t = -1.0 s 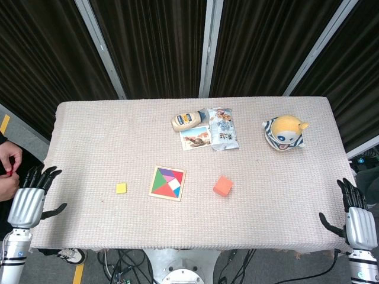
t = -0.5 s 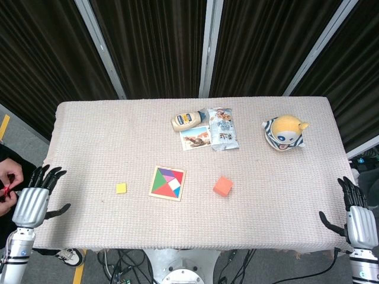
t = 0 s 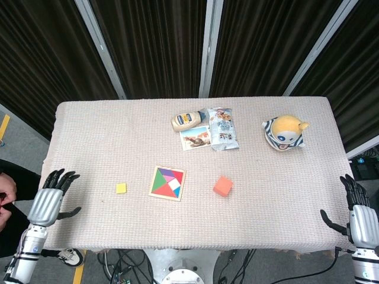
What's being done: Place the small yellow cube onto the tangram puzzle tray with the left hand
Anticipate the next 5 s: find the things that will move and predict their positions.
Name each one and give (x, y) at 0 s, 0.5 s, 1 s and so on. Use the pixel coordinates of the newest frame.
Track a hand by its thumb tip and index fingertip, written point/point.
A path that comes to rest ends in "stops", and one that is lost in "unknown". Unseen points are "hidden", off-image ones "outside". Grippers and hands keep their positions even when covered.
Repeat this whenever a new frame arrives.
small yellow cube: (121, 188) (121, 188) (121, 188) (121, 188) (121, 187) (121, 186) (121, 186) (121, 186) (123, 185) (140, 180) (153, 182)
left robot hand: (81, 208)/(80, 175) (104, 205)/(108, 175) (117, 203)/(121, 175) (123, 199)/(125, 176) (120, 195)/(121, 179) (119, 192)/(120, 180) (119, 192)/(121, 180) (121, 192)/(123, 180) (122, 190)/(125, 179) (138, 186)/(143, 175) (150, 186)/(157, 176)
right robot hand: (322, 210)/(340, 177) (326, 207)/(347, 174) (324, 206)/(343, 172) (323, 205)/(341, 171) (323, 205)/(342, 171) (323, 205)/(341, 172) (322, 205)/(340, 172) (323, 206)/(340, 172) (323, 205)/(341, 172) (321, 204)/(340, 170) (314, 204)/(330, 169)
human hand on the right: (1, 199)/(2, 205) (10, 165)/(12, 167) (18, 154)/(21, 153) (15, 186)/(18, 186) (11, 146)/(15, 147) (24, 136)/(30, 138) (37, 146)/(43, 146) (23, 146)/(29, 147) (19, 140)/(25, 140) (11, 191)/(15, 194) (7, 154)/(11, 155)
human hand on the left: (1, 205)/(2, 207) (5, 182)/(9, 179) (5, 208)/(8, 211) outside (9, 209)/(17, 208) outside outside (1, 208)/(1, 204) outside outside (1, 222)/(1, 220)

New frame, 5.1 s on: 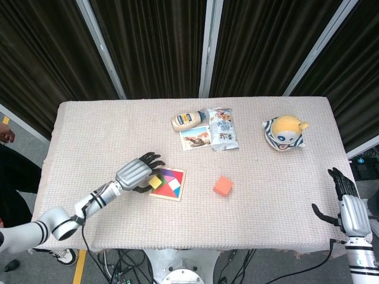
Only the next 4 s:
small yellow cube: (155, 182) (167, 186) (174, 187) stops
left robot hand: (152, 186)/(159, 176) (163, 189)/(172, 181) (170, 190)/(180, 182) (170, 188)/(179, 181) (169, 187)/(179, 179) (171, 187)/(180, 180) (171, 186)/(180, 179) (169, 186)/(181, 177) (168, 184)/(185, 173)
human hand on the right: (6, 141)/(11, 142) (13, 150)/(18, 151) (13, 172)/(20, 172) (12, 165)/(18, 166) (12, 148)/(16, 149) (9, 161)/(15, 161) (11, 172)/(18, 172) (15, 136)/(20, 137) (18, 172)/(25, 172)
human hand on the left: (1, 222)/(1, 220) (1, 218)/(1, 215) outside outside outside outside outside (4, 214)/(10, 217) outside

